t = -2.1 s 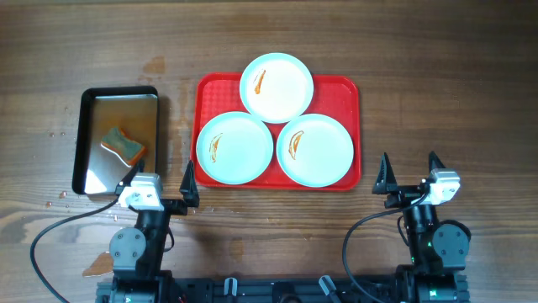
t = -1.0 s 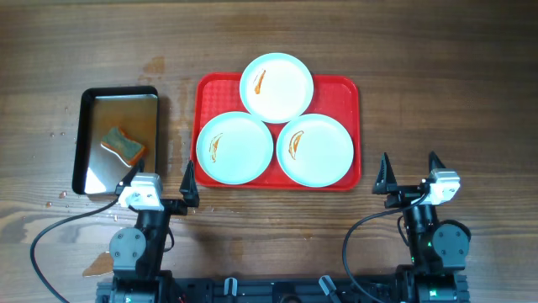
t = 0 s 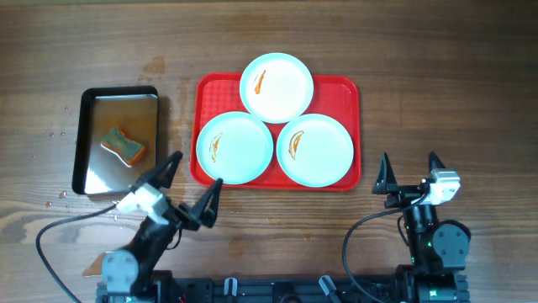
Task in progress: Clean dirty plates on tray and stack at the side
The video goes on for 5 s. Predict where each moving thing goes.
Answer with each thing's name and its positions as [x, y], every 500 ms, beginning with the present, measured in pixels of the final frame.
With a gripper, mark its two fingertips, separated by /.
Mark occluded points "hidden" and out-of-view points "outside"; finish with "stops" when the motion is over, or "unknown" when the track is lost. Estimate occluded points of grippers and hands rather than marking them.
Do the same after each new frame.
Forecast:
orange and green sponge: [123, 146] hidden hidden hidden [123, 146] [124, 147] [125, 148] [128, 148] [126, 148] [119, 136] [124, 145]
robot's left gripper: [180, 152]/[218, 178] [133, 146]/[179, 146] [130, 143]/[169, 123] [137, 158]/[166, 126] [101, 169]/[113, 127] [107, 154]/[117, 117] [120, 162]/[131, 130] [123, 154]/[129, 139] [123, 152]/[123, 152] [112, 135]/[112, 135] [122, 164]/[132, 133]

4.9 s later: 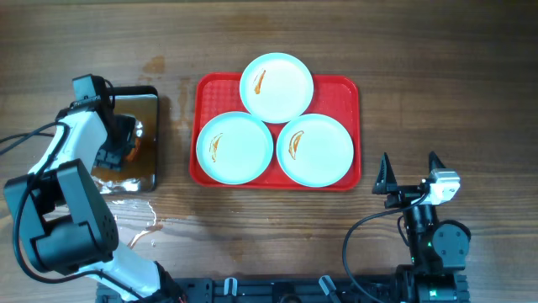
orange and green sponge: [124, 145] [124, 148] [121, 146] [121, 146] [120, 147] [121, 148] [123, 149] [123, 150] [109, 139] [104, 122] [100, 105]
robot's left gripper: [115, 161]/[125, 132] [134, 150]/[134, 149] [111, 157]/[122, 123] [100, 150]/[108, 123] [106, 143]/[106, 142] [120, 165]/[130, 135] [131, 153]/[132, 150] [121, 161]/[132, 132] [118, 151]/[118, 151] [80, 112]/[80, 111] [110, 96]/[110, 96]

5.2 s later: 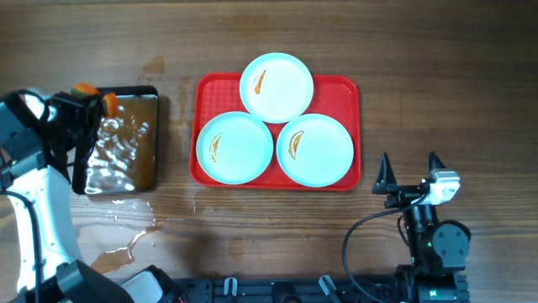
orange and green sponge: [94, 99] [99, 106] [86, 106] [94, 102] [105, 106] [105, 109] [102, 113] [102, 122] [84, 103] [146, 103] [245, 141]
robot's left gripper: [102, 96]/[102, 96] [110, 103]/[109, 102] [95, 120]/[95, 120] [100, 94]/[100, 94] [111, 105]/[111, 105] [111, 118]/[111, 118] [103, 92]/[103, 92] [89, 79]/[89, 79] [98, 125]/[98, 125] [169, 88]/[169, 88] [241, 133]/[246, 129]

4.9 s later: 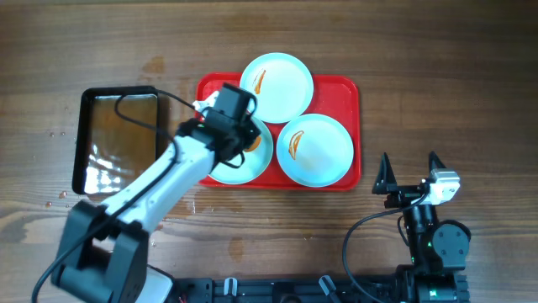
orange and green sponge: [245, 141] [243, 143] [240, 146] [239, 145] [238, 144] hidden hidden hidden hidden [222, 110] [222, 112]
robot's left gripper: [246, 132]/[246, 132] [230, 135]/[252, 125] [228, 137]/[240, 131] [227, 140]/[236, 135] [227, 148]/[237, 141] [234, 131]/[235, 131] [246, 150]/[246, 150] [218, 158]/[218, 158] [227, 130]/[227, 130] [228, 133]/[228, 133] [228, 135]/[228, 135]
robot's right gripper: [384, 154]/[429, 152] [384, 154]/[429, 152] [384, 154]/[429, 152] [384, 154]/[429, 152] [384, 154]/[429, 152] [384, 154]/[429, 152] [384, 154]/[429, 152] [384, 154]/[429, 152] [384, 153]/[428, 151] [387, 164]/[403, 142] [302, 106]/[330, 98]

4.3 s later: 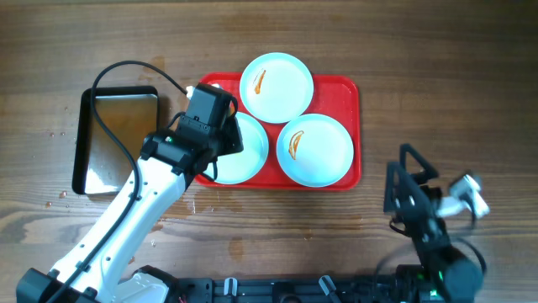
orange and green sponge: [222, 109] [222, 111] [222, 113] [222, 114] [222, 114] [222, 114] [229, 137] [221, 149] [232, 151] [241, 144] [242, 136]
robot's left gripper: [228, 132]/[228, 132] [228, 134]/[229, 134] [227, 138]/[227, 138] [227, 138]/[227, 138] [227, 138]/[227, 138] [227, 138]/[227, 138] [227, 148]/[227, 148] [209, 137]/[209, 137] [234, 147]/[235, 147] [244, 137]/[244, 137] [250, 134]/[250, 134]
robot's right gripper: [392, 161]/[404, 145] [337, 132]/[367, 127] [273, 103]/[299, 103] [260, 126]/[281, 125] [258, 129]/[272, 126] [259, 135]/[268, 133] [267, 132]/[268, 132] stops

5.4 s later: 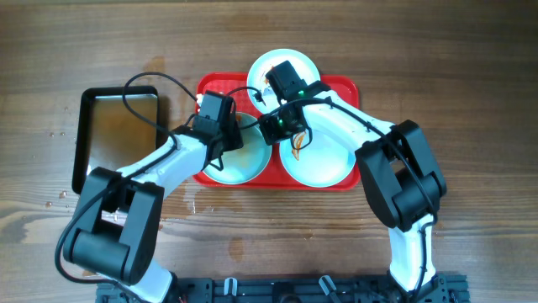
orange and green sponge: [230, 133] [237, 140] [219, 147] [229, 152] [224, 150] [220, 150] [219, 155] hidden [130, 135] [123, 142] [121, 143]
pale blue plate with sauce smear: [235, 147] [235, 148] [235, 147] [235, 148] [234, 148] [234, 148] [233, 148] [233, 141] [237, 120] [240, 99] [240, 100]
robot's left gripper: [228, 135]/[228, 135] [238, 137]/[238, 137] [211, 145]/[211, 145] [229, 149]/[229, 149] [200, 154]/[200, 154] [220, 147]/[221, 147] [205, 155]/[205, 155] [162, 115]/[162, 115] [126, 130]/[126, 129] [116, 138]/[116, 138] [116, 139]/[116, 139]
robot's right gripper: [266, 136]/[266, 136] [265, 137]/[266, 136] [265, 137]/[266, 136] [265, 137]/[266, 137] [265, 137]/[265, 137] [265, 136]/[265, 136] [265, 137]/[265, 136] [261, 140]/[262, 140] [273, 102]/[274, 102] [270, 77]/[270, 77] [249, 73]/[249, 73]

